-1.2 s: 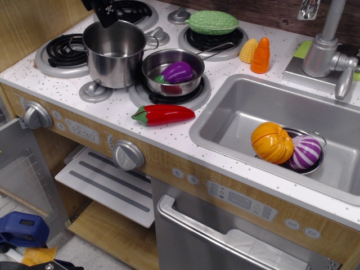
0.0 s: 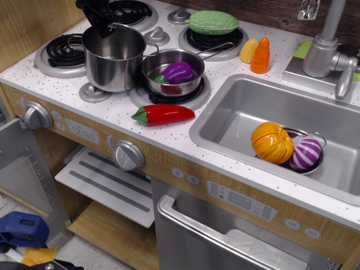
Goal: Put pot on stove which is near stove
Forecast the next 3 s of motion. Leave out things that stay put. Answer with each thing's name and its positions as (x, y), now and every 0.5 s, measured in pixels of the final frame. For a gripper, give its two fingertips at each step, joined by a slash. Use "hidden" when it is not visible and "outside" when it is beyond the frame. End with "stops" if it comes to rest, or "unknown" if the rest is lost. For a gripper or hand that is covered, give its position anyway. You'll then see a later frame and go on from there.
steel pot with two handles: (114, 57) (108, 56) (97, 49) (85, 37) (75, 27) (70, 22) (71, 22)
black robot gripper: (107, 35)/(97, 24) (100, 32)/(98, 28) (91, 24)/(89, 20) (79, 12)/(77, 8) (73, 4)/(71, 1) outside outside

